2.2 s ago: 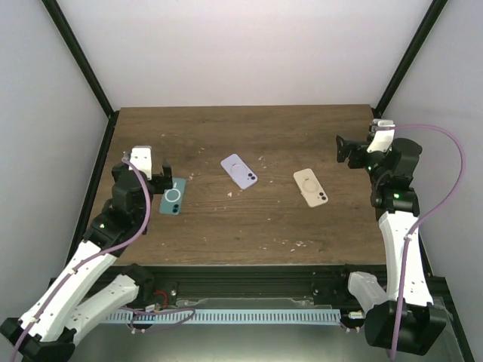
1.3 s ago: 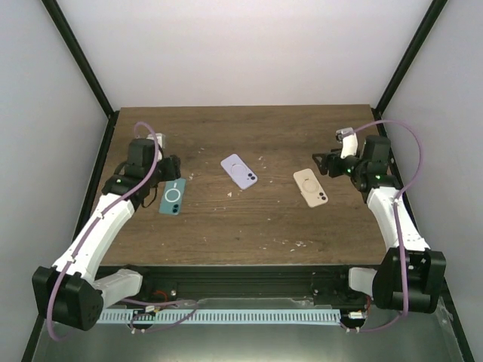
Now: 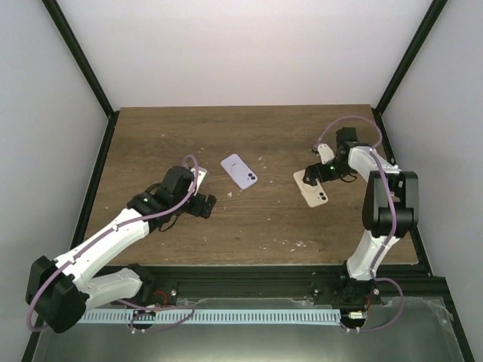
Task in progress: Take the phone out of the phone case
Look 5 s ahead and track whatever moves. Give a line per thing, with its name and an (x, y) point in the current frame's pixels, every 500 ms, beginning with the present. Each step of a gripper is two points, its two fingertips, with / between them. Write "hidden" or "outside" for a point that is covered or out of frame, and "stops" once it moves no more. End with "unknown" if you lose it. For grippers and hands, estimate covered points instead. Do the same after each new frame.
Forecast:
beige phone case: (311, 188) (300, 203) (290, 219) (289, 220) (289, 220) (289, 220) (289, 220) (289, 220) (288, 219) (276, 203) (260, 181)
phone with black screen: (311, 188) (300, 203) (290, 219) (289, 220) (289, 220) (289, 220) (289, 220) (289, 220) (288, 219) (276, 203) (260, 181)
robot's left gripper: (191, 190)/(216, 201) (194, 190)/(219, 201) (193, 189)/(218, 200) (238, 196)/(260, 214) (277, 206)/(294, 227) (283, 204)/(299, 225) (284, 204)/(299, 226) (286, 206)/(299, 225) (285, 206)/(297, 222) (268, 202)/(283, 216) (248, 160)/(267, 168)
robot's right gripper: (304, 181)/(324, 175) (289, 186)/(309, 177) (278, 223)/(286, 201) (313, 181)/(335, 170) (326, 170)/(351, 165) (326, 167)/(352, 162) (326, 167)/(352, 162) (327, 167)/(352, 162) (327, 167)/(353, 162) (327, 166)/(352, 162) (301, 177)/(313, 161)

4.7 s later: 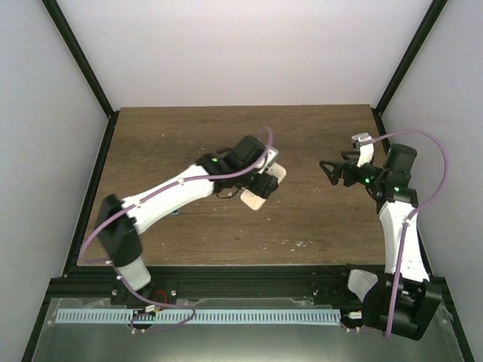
beige phone case: (263, 186) (257, 177) (246, 208) (246, 208) (246, 208) (246, 208) (246, 208) (246, 208) (248, 206) (255, 193) (260, 179)
phone with black screen: (263, 186) (257, 177) (246, 208) (246, 208) (246, 208) (246, 208) (246, 208) (246, 208) (248, 206) (255, 193) (260, 179)
robot's left gripper: (258, 175)/(277, 186) (251, 159)/(267, 166) (245, 156)/(261, 160) (228, 191)/(255, 190) (227, 201)/(254, 197) (231, 204)/(257, 199) (234, 204)/(255, 200) (234, 205)/(254, 200) (233, 209)/(254, 204) (243, 178)/(265, 172) (250, 177)/(272, 172)
robot's right gripper: (321, 163)/(342, 154) (281, 196)/(284, 175) (265, 193)/(271, 174) (294, 190)/(312, 180) (298, 184)/(318, 174) (298, 184)/(318, 174) (298, 184)/(318, 174) (298, 184)/(318, 174) (298, 184)/(318, 174) (292, 188)/(308, 175) (274, 189)/(286, 175)

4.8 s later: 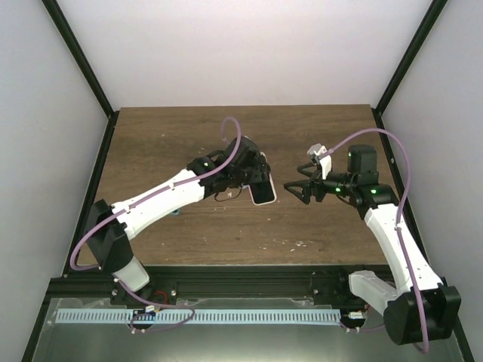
beige phone case: (260, 179) (261, 178) (262, 178) (263, 178) (265, 180) (264, 193) (264, 197) (255, 203) (247, 210) stops
phone with black screen: (260, 179) (261, 178) (262, 178) (263, 178) (265, 180) (264, 193) (264, 197) (255, 203) (247, 210) stops
robot's left gripper: (247, 173)/(269, 168) (247, 174)/(269, 167) (249, 174)/(270, 166) (247, 175)/(269, 167) (221, 167)/(242, 170) (254, 186)/(258, 196) (261, 193)/(261, 195) (253, 183)/(254, 185) (245, 203)/(244, 205) stops
robot's right gripper: (284, 186)/(297, 170) (274, 188)/(286, 176) (269, 189)/(275, 182) (269, 185)/(271, 184) (277, 185)/(278, 184) (277, 201)/(277, 199) (277, 204)/(277, 201) (280, 216)/(279, 201) (270, 236)/(266, 222) (266, 241)/(262, 229) (265, 240)/(261, 227)

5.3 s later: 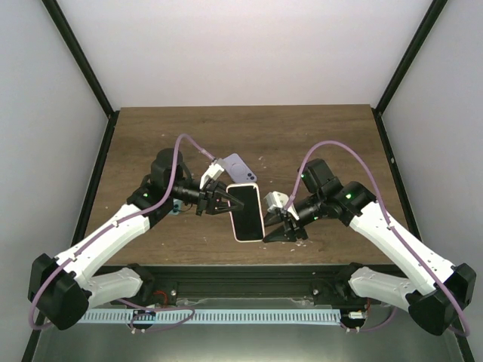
beige phone case: (245, 213) (247, 212) (245, 209) (244, 205) (245, 199) (247, 194) (255, 193) (261, 191) (267, 186) (273, 186) (274, 196)
phone with black screen: (245, 213) (247, 212) (245, 209) (244, 205) (245, 199) (247, 194) (255, 193) (261, 191) (267, 186) (273, 186) (273, 196)
robot's left gripper: (244, 205)/(243, 207) (246, 204)/(245, 206) (245, 202)/(244, 203) (244, 201)/(244, 202) (244, 192)/(243, 194) (247, 189)/(246, 190) (254, 189)/(254, 191) (262, 184)/(262, 185) (246, 180)/(256, 181) (247, 200)/(259, 208) (266, 215)/(275, 225)
robot's right gripper: (263, 241)/(259, 227) (263, 240)/(261, 233) (261, 234)/(259, 228) (261, 230)/(259, 224) (258, 218)/(257, 211) (256, 208)/(256, 200) (262, 201)/(261, 190) (266, 203)/(266, 202) (272, 195)/(272, 195) (277, 189)/(278, 190) (277, 211)/(278, 211)

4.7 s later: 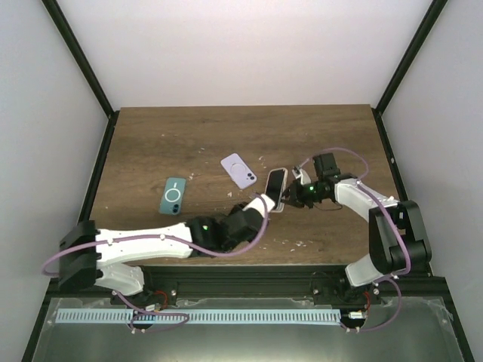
beige phone case: (275, 190) (273, 201) (274, 202) (275, 202) (275, 202) (273, 201) (272, 199) (272, 199) (273, 197) stops
phone with black screen: (275, 190) (272, 201) (274, 202) (274, 202) (274, 202) (273, 201) (272, 199) (272, 199) (272, 197) stops
robot's left gripper: (256, 208)/(267, 217) (272, 215)/(279, 225) (270, 207)/(280, 220) (275, 207)/(283, 218) (275, 208)/(283, 219) (274, 204)/(281, 216) (273, 203)/(279, 214) (270, 202)/(277, 213) (266, 203)/(274, 213) (267, 198)/(273, 205) (268, 201)/(269, 202)
robot's right gripper: (278, 199)/(279, 200) (277, 211)/(278, 211) (278, 213)/(279, 214) (278, 214)/(279, 214) (278, 213)/(279, 214) (277, 212)/(278, 212) (276, 210)/(277, 211) (275, 210)/(276, 210) (273, 209)/(274, 210) (275, 204)/(275, 205) (273, 203)/(273, 203)

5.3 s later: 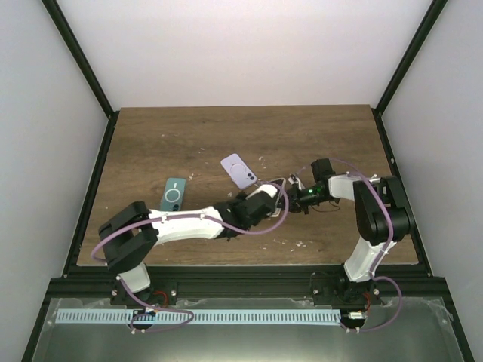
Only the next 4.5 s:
beige phone case: (275, 198) (274, 199) (274, 199) (275, 199) (275, 199) (276, 197) (277, 196) (280, 193) (282, 191) (285, 189)
robot's left gripper: (256, 197)/(256, 197) (245, 197)/(257, 207) (266, 198)/(278, 210) (273, 204)/(283, 215) (268, 203)/(277, 214) (269, 204)/(274, 211) (270, 204)/(271, 205) stops

